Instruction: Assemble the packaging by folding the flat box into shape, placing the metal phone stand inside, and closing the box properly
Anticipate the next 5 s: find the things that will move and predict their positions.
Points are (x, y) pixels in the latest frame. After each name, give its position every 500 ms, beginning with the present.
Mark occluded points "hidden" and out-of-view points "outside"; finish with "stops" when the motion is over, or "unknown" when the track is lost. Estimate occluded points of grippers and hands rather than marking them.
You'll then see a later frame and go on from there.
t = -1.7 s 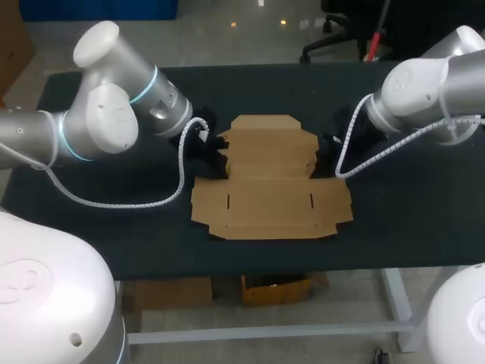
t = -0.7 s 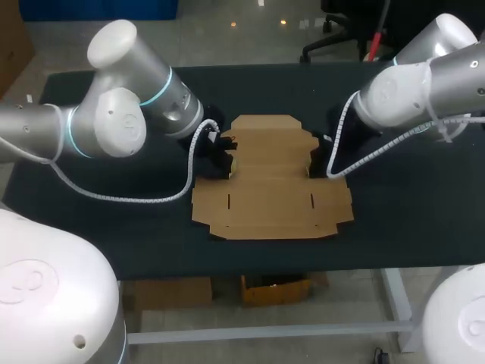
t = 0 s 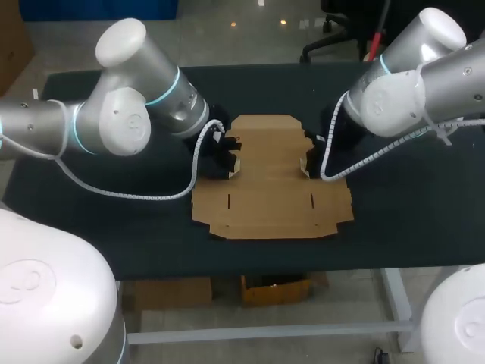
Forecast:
robot's left gripper: (231, 165) (233, 165) (234, 165) (234, 165) (236, 167) (236, 168) (234, 165) (221, 160) (213, 159) (205, 162) (201, 167)
robot's right gripper: (312, 166) (310, 167) (307, 168) (305, 170) (304, 172) (304, 174) (306, 168) (324, 166) (332, 167) (344, 165) (359, 170)

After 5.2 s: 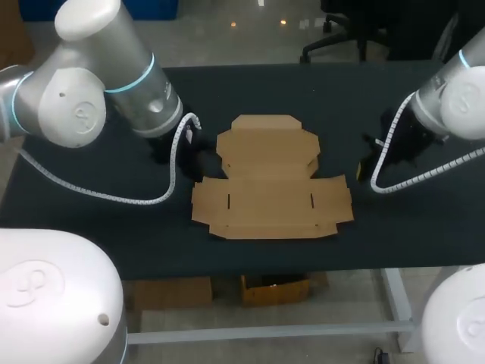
robot's left gripper: (198, 174) (195, 192) (190, 204) (190, 204) (187, 203) (187, 214) (192, 220) (196, 225) (195, 230) stops
robot's right gripper: (364, 175) (382, 193) (396, 205) (397, 204) (398, 203) (390, 211) (379, 220) (367, 223) (361, 224) (357, 224) (354, 224)

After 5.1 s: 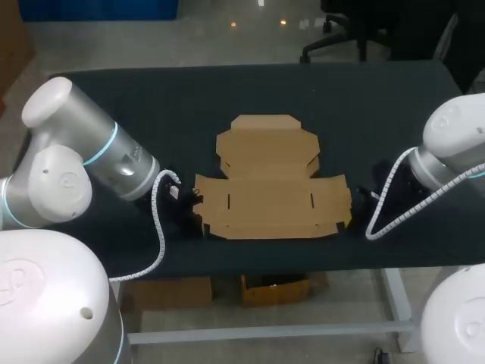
robot's left gripper: (198, 229) (199, 230) (200, 231) (199, 233) (202, 232) (203, 231) (207, 231) (209, 230) (213, 230) (216, 230) (219, 227)
robot's right gripper: (353, 224) (352, 226) (347, 230) (342, 229) (340, 228) (338, 229) (338, 229) (337, 229) (336, 228) stops

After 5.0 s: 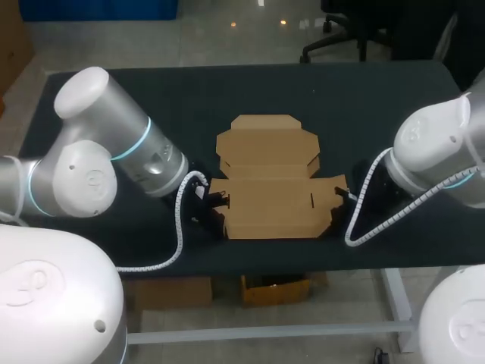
robot's left gripper: (219, 227) (221, 225) (224, 223) (229, 224) (231, 225) (234, 226) (236, 226) (238, 229) (240, 231) (240, 232) (237, 229)
robot's right gripper: (334, 225) (333, 223) (330, 222) (326, 222) (321, 222) (318, 224) (317, 228) stops

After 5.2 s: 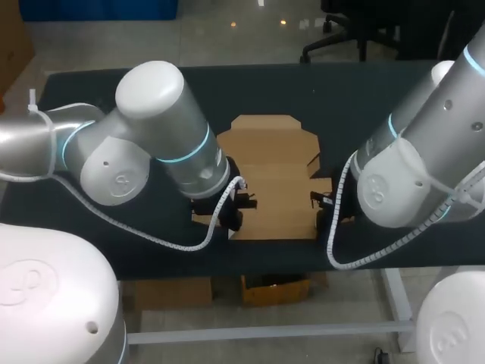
robot's left gripper: (235, 224) (223, 216) (210, 206) (206, 193) (200, 176) (192, 161) (193, 161) (199, 155) (197, 144) (193, 137) (189, 130)
robot's right gripper: (323, 228) (343, 220) (360, 206) (370, 195) (378, 179) (379, 167) (380, 166) (371, 156) (362, 147) (354, 146) (343, 144)

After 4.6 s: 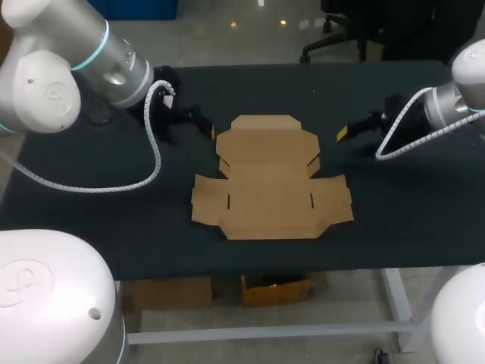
flat cardboard box: (271, 183) (271, 183) (271, 183) (271, 183) (271, 183) (270, 182) (269, 182) (271, 177) (272, 172) (274, 166) (274, 162)
robot's left gripper: (191, 136) (189, 128) (191, 124) (189, 124) (185, 125) (183, 125) (182, 125) (181, 125) (184, 121) (188, 122) (196, 117)
robot's right gripper: (352, 146) (342, 144) (334, 143) (329, 146) (323, 147) (319, 145) (315, 144) (316, 138) (322, 130) (327, 123) (327, 117)

